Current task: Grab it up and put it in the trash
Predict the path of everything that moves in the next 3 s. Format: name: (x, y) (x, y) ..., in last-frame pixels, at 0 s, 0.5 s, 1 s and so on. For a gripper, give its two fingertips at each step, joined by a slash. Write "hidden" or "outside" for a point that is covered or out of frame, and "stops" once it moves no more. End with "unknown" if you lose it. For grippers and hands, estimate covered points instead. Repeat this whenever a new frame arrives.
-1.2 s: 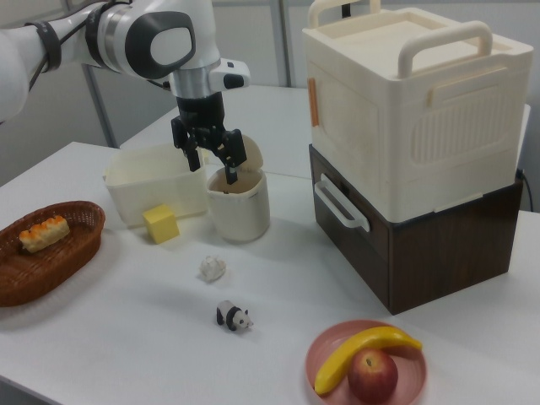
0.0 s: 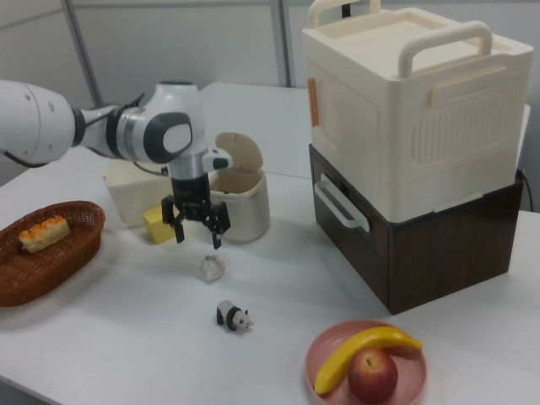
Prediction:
crumpled white paper ball: (213, 268) (211, 268) (209, 267) (210, 251) (217, 211) hidden hidden
black robot gripper: (181, 241)/(217, 248) (189, 246)/(214, 251) (198, 251)/(211, 254) (206, 239)/(212, 242) (215, 200)/(220, 202) (216, 176)/(227, 180) (218, 155)/(233, 160)

